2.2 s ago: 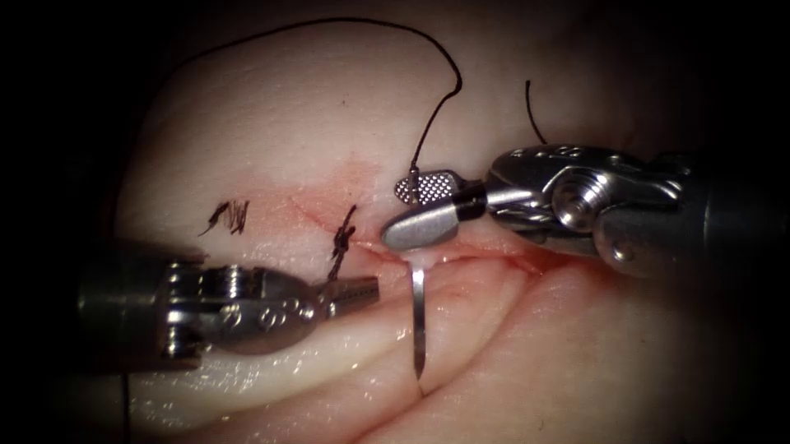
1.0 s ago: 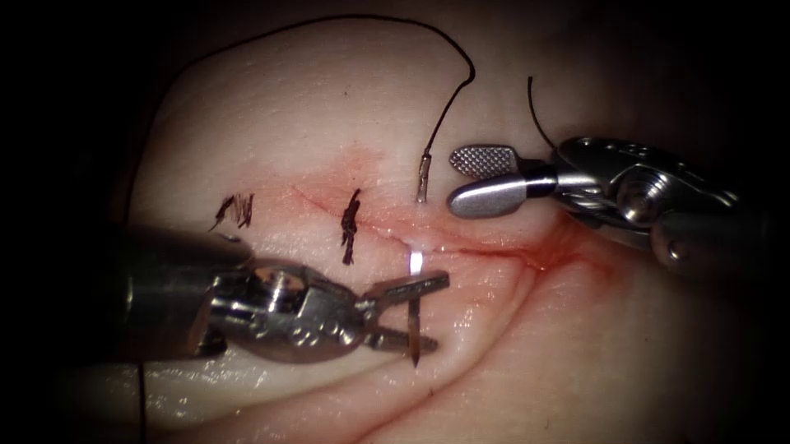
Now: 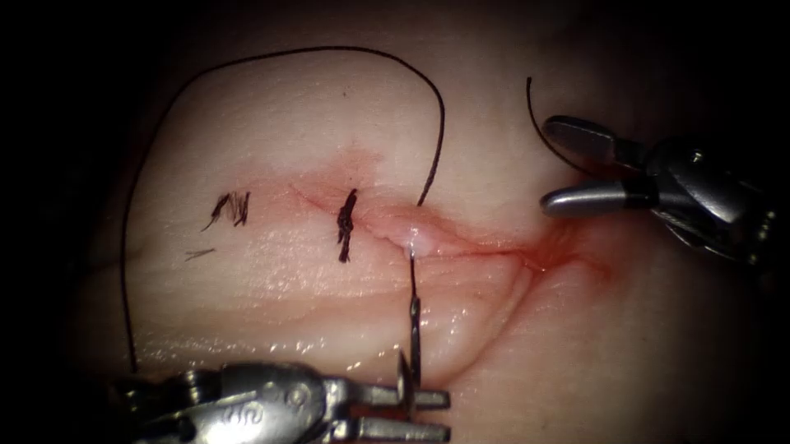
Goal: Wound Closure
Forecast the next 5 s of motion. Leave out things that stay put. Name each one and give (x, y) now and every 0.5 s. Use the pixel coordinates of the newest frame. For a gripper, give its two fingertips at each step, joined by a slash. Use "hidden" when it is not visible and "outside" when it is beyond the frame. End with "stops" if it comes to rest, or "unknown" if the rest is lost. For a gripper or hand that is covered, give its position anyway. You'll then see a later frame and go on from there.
curved metal suture needle: (413, 352) (436, 235) (433, 84) (429, 193) (427, 288) (437, 295) (436, 298) (445, 299) (477, 279) (483, 259) (478, 258)
black suture thread: (309, 154) (321, 170) (336, 166) (337, 171) (341, 179) (343, 180) (343, 180) (346, 180) (356, 178) stops
left gripper: (448, 400)/(449, 433) (484, 304)/(486, 350) (496, 142)/(501, 194) (480, 266)/(482, 306) (471, 349)/(470, 377) (483, 351)/(481, 378) (482, 353)/(480, 379) (465, 334)/(472, 393) (392, 277)/(414, 380) (373, 265)/(375, 280) (405, 240)/(405, 251)
right gripper: (546, 126)/(542, 202) (533, 232)/(536, 269) (537, 245)/(554, 308) (519, 226)/(539, 283) (467, 225)/(477, 269) (425, 238)/(426, 280) (396, 236)/(396, 266) (385, 233)/(382, 251) (426, 206)/(424, 223) (441, 175)/(438, 195) (440, 168)/(436, 191)

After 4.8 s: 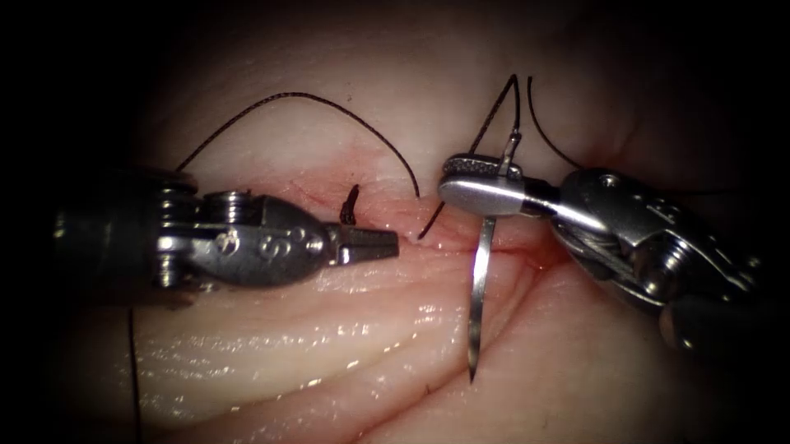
curved metal suture needle: (483, 257) (472, 260) (468, 248) (422, 197) (406, 197) (402, 196) (405, 193) (407, 194) stops
black suture thread: (359, 176) (357, 176) (352, 176) (342, 183) (339, 187) stops
left gripper: (397, 238)/(397, 250) (417, 244)/(416, 252) (400, 231)/(397, 238) (380, 253)/(377, 261) (385, 270)/(381, 281) (388, 283)/(385, 295) (389, 291)/(389, 306) stops
right gripper: (443, 168)/(441, 190) (434, 169)/(430, 194) (434, 148)/(428, 175) (397, 102)/(386, 126) (385, 95)/(372, 120) (381, 92)/(368, 117) (383, 91)/(371, 116) (383, 93)/(372, 119) (382, 97)/(372, 123) stops

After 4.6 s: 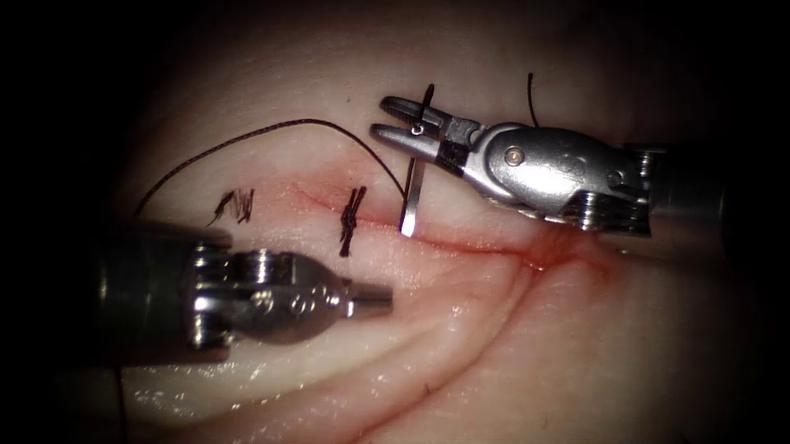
curved metal suture needle: (411, 199) (412, 197) (412, 197) (408, 205) (404, 213) (396, 227) (399, 236) (404, 244) (407, 255) (400, 278) (403, 280)
black suture thread: (339, 190) (338, 189) (337, 189) (335, 193) (333, 197) (328, 211) (328, 210) (331, 217) (335, 224) (342, 231) (346, 230)
left gripper: (393, 292)/(393, 307) (393, 296)/(393, 310) (392, 301)/(392, 313) (391, 308)/(391, 321) (389, 316)/(389, 328) (380, 321)/(380, 333) (385, 322)/(385, 335) (382, 323)/(382, 336) (378, 321)/(378, 335) (376, 311)/(376, 327) (381, 298)/(376, 329)
right gripper: (381, 102)/(372, 128) (383, 100)/(374, 125) (383, 100)/(374, 124) (377, 113)/(369, 136) (372, 126)/(364, 147) (358, 149)/(351, 168) (353, 169)/(351, 184) (360, 184)/(357, 197) (366, 197)/(363, 212) (368, 204)/(370, 232) (381, 203)/(388, 240)

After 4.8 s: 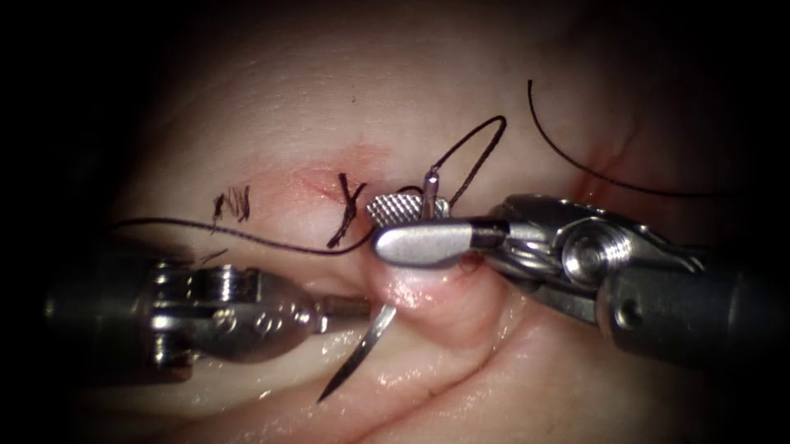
curved metal suture needle: (395, 291) (416, 264) (436, 238) (452, 231) (456, 243) (441, 239) (424, 218) (420, 226) (416, 234) (404, 282) (379, 373)
black suture thread: (347, 234) (346, 224) (345, 214) (346, 210) (349, 211) (346, 209) (338, 203) (337, 204) (336, 205) (336, 218) (326, 234)
left gripper: (374, 305)/(374, 322) (392, 289)/(378, 340) (410, 273)/(382, 359) (426, 272)/(403, 335) (425, 286)/(413, 314) (418, 294)/(409, 324) (433, 290)/(425, 322) (438, 296)/(431, 327) (443, 302)/(436, 332) (438, 314)/(436, 344) outside
right gripper: (369, 207)/(374, 244) (399, 197)/(408, 233) (430, 187)/(442, 222) (449, 194)/(464, 229) (469, 206)/(488, 244) (488, 210)/(510, 251) (496, 217)/(516, 268) (511, 227)/(528, 296) (525, 237)/(541, 324) (495, 252)/(487, 355) (461, 269)/(447, 377)

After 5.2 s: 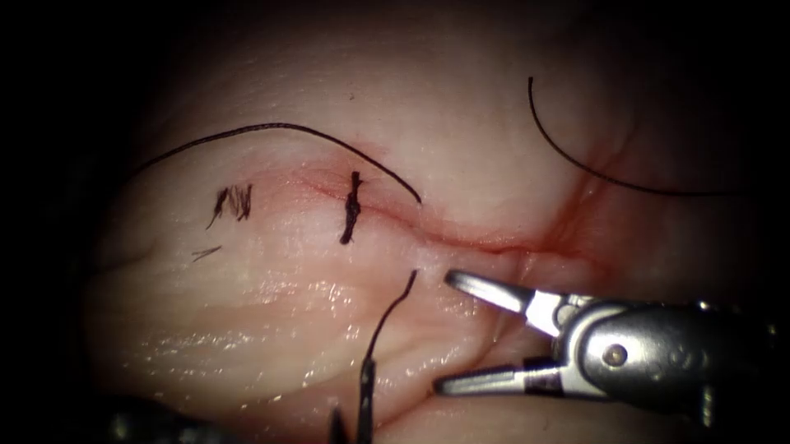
curved metal suture needle: (363, 413) (367, 385) (345, 359) (286, 337) (226, 315) (127, 264) (88, 240) (103, 250) (133, 264) (140, 266) (123, 259)
black suture thread: (318, 239) (342, 258) (358, 276) (366, 295) (373, 313) (362, 310) (350, 293) (349, 293) (372, 322) (402, 324) (398, 320)
left gripper: outside outside outside outside outside (149, 350)/(166, 385) (106, 313)/(125, 347) (126, 320)/(144, 354) (164, 337)/(183, 370) (172, 338)/(192, 371) (152, 331)/(170, 363)
right gripper: (447, 276)/(434, 386) (410, 266)/(396, 340) (388, 260)/(373, 312) outside outside (489, 317)/(463, 438) (448, 257)/(423, 355) (432, 263)/(424, 294) (460, 432)/(457, 442) outside (516, 312)/(496, 422)

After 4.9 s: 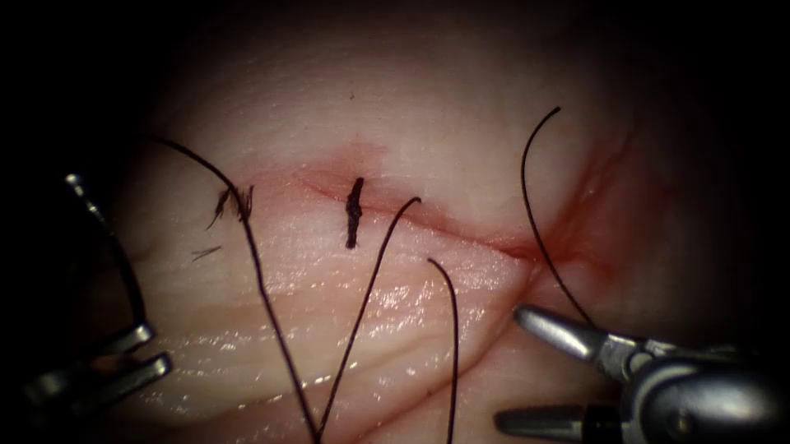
curved metal suture needle: (122, 259) (127, 260) (132, 260) (135, 261) hidden hidden hidden (57, 247) (58, 247) (59, 247) (64, 245)
black suture thread: (399, 318) (396, 327) (393, 336) (386, 341) (383, 347) (375, 346) (368, 342) (352, 342) (343, 341) (346, 339) (348, 336)
left gripper: (151, 331)/(169, 363) (157, 331)/(175, 363) (164, 331)/(181, 363) (167, 332)/(185, 364) outside (33, 261)/(48, 289) (41, 265)/(57, 294) (72, 290)/(90, 318) (90, 306)/(108, 333) (90, 308)/(108, 334) (97, 309)/(115, 336)
right gripper: (516, 312)/(496, 422) outside outside outside (511, 402)/(497, 442) (476, 317)/(463, 388) (441, 268)/(436, 313) outside outside (505, 344)/(494, 442) (480, 278)/(467, 373)

